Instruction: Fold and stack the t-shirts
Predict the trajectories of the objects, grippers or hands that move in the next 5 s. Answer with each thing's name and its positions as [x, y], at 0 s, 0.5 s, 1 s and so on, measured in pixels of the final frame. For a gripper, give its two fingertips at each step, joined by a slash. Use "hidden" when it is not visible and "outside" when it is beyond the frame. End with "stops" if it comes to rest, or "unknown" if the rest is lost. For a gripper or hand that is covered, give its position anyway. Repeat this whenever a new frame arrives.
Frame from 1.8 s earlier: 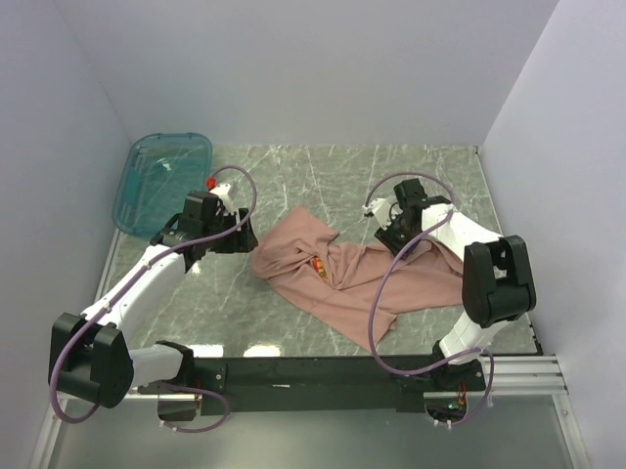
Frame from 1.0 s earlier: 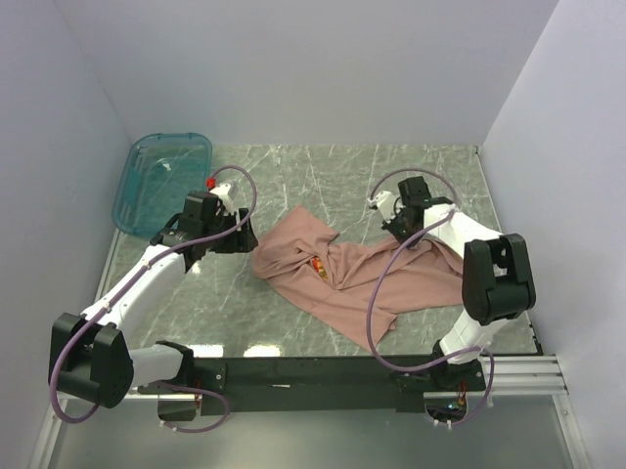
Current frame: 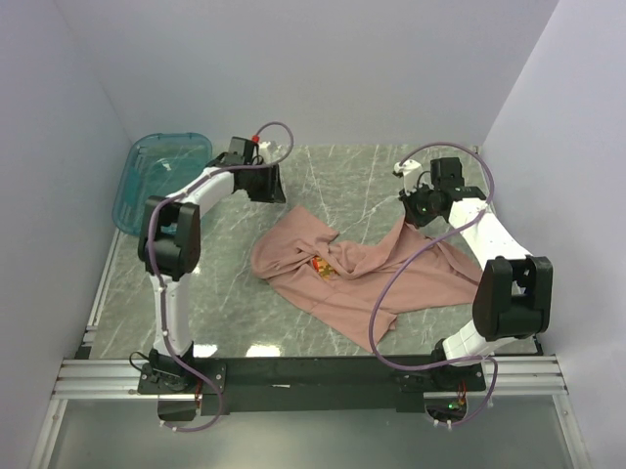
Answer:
pink t-shirt with pixel print: [360, 273] [360, 273] [360, 273] [360, 269] [352, 213] [339, 216] [335, 249] [332, 276] [330, 248] [335, 236] [335, 236]
robot's left gripper: [275, 201]/[286, 201] [290, 207]/[300, 207] [298, 212]/[300, 212] [288, 198]/[288, 198] [224, 125]/[224, 125] [111, 113]/[111, 113] [168, 69]/[168, 69] [253, 161]/[253, 161] [259, 142]/[259, 142] [244, 117]/[263, 110] [214, 151]/[236, 146]
robot's right gripper: [407, 220]/[407, 220] [405, 221]/[405, 221] [407, 221]/[407, 221] [417, 218]/[417, 218] [504, 132]/[504, 132] outside [574, 93]/[574, 93] [431, 188]/[431, 188] [428, 159]/[428, 159] [421, 150]/[445, 144] [384, 244]/[393, 229]

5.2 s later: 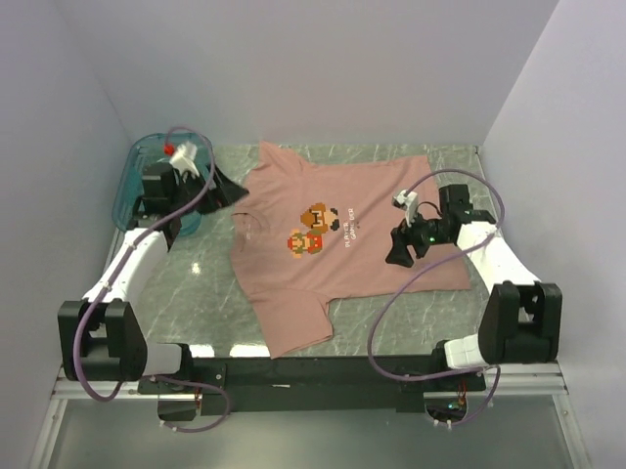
robot's left gripper: [229, 198]/[248, 191] [232, 236]/[255, 233] [235, 242]/[257, 239] [237, 244]/[259, 240] [238, 244]/[259, 240] [238, 245]/[260, 241] [240, 246]/[261, 242] [241, 246]/[262, 243] [246, 260]/[264, 253] [249, 294]/[264, 286] [242, 294]/[259, 284]
robot's right gripper: [386, 259]/[397, 244] [390, 250]/[402, 234] [391, 251]/[404, 234] [391, 252]/[403, 236] [391, 252]/[403, 237] [392, 252]/[405, 236] [392, 252]/[405, 236] [392, 252]/[405, 236] [391, 266]/[401, 246] [381, 285]/[385, 261] [394, 288]/[398, 264]

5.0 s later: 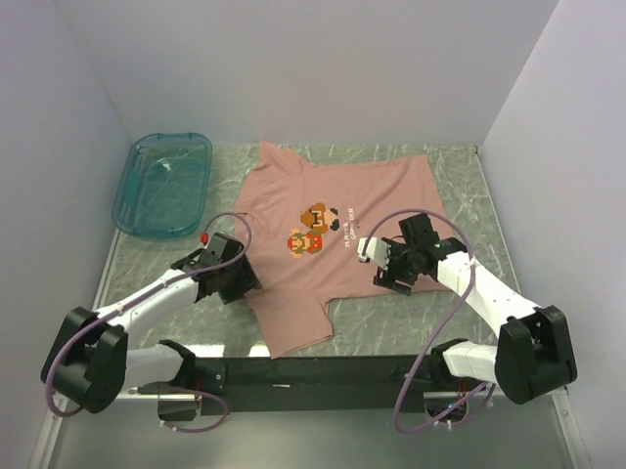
pink t-shirt with pixel print: [335, 236] [336, 237] [337, 242] [339, 246] [346, 266] [349, 278] stops
robot's left gripper: [244, 295]/[260, 285] [242, 300]/[258, 289] [251, 292]/[255, 289] [260, 294]/[260, 294] [264, 322]/[264, 322] [250, 301]/[271, 293] [226, 201]/[252, 194] [227, 201]/[251, 197] stops
robot's right gripper: [391, 287]/[395, 264] [411, 296]/[414, 275] [411, 289]/[412, 285] [418, 293]/[418, 293] [439, 319]/[439, 319] [434, 299]/[438, 282] [424, 205]/[434, 203] [433, 180]/[441, 181] [434, 185]/[442, 187] [432, 190]/[440, 192] [430, 192]/[438, 193]

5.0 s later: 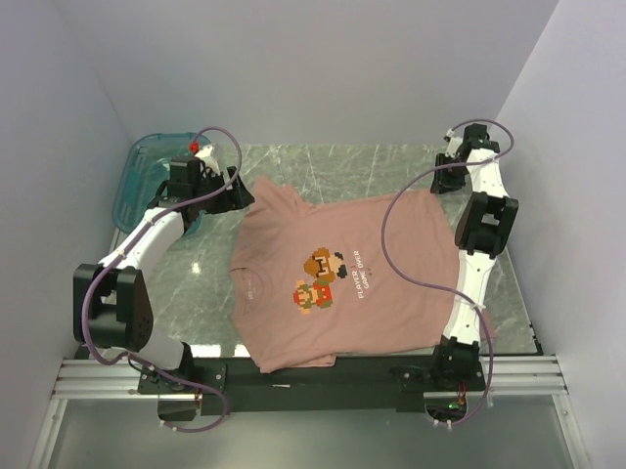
pink t-shirt with pixel print: [349, 278] [349, 278] [349, 278] [349, 278] [349, 278] [349, 278] [348, 277] [346, 242] [342, 181] [340, 148] [338, 167]
robot's left gripper: [231, 203]/[253, 199] [231, 204]/[254, 199] [235, 207]/[255, 203] [242, 179]/[253, 176] [248, 180]/[258, 178] [261, 183]/[261, 183] [256, 170]/[256, 170] [248, 152]/[248, 152] [208, 63]/[208, 63] [170, 33]/[170, 33] [77, 14]/[77, 14]
robot's right gripper: [430, 192]/[438, 193] [429, 194]/[432, 194] [428, 195]/[428, 195] [426, 181]/[426, 181] [425, 182]/[425, 182] [425, 183]/[425, 183] [421, 206]/[421, 206] [440, 178]/[440, 178] [526, 64]/[526, 64] [587, 57]/[587, 57] outside

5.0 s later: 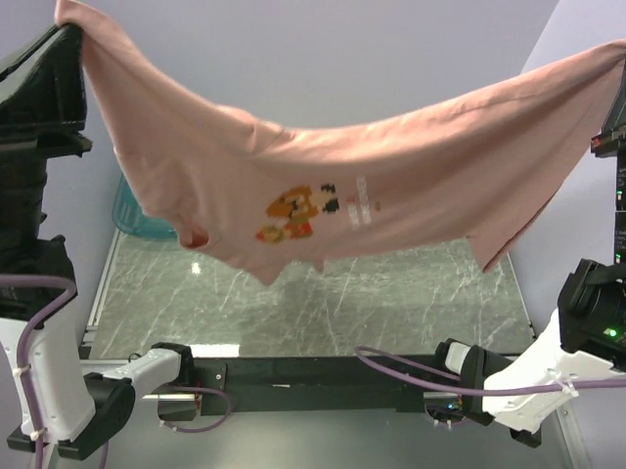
pink t-shirt with pixel print: [337, 168] [346, 234] [337, 261] [335, 247] [335, 248] [335, 251] [335, 253] [336, 255] [336, 257] [337, 258] [337, 263]
robot's left gripper: [77, 14]/[77, 14] [201, 70]/[201, 70] [251, 144]/[251, 144] [253, 119]/[253, 119] [257, 143]/[257, 143] [255, 154]/[255, 154] [253, 163]/[253, 163] [253, 173]/[253, 173] [254, 174]/[254, 174] [254, 178]/[254, 178] [260, 189]/[260, 189]
robot's right gripper: outside [522, 111]/[522, 111] [440, 171]/[440, 171] [443, 162]/[443, 162] [439, 170]/[439, 170] [442, 173]/[442, 173] [444, 176]/[444, 176] [445, 178]/[445, 178] [447, 181]/[447, 181] [449, 182]/[449, 182] [456, 208]/[471, 212]

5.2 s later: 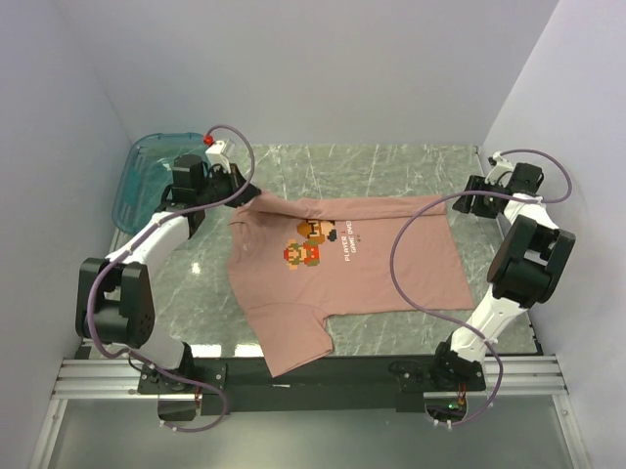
robot's left gripper: [261, 191]/[261, 191] [263, 199]/[263, 199] [268, 203]/[268, 203] [276, 221]/[282, 223] [259, 195]/[285, 204] [254, 209]/[278, 212] [236, 208]/[264, 211] [249, 217]/[270, 216] [254, 218]/[273, 215] [257, 220]/[274, 217] [269, 215]/[283, 212]
robot's right gripper: [454, 207]/[469, 209] [451, 208]/[466, 210] [451, 208]/[465, 210] [450, 209]/[464, 211] [441, 212]/[455, 214] [404, 206]/[417, 201] [408, 195]/[421, 192] [413, 205]/[424, 204] stops

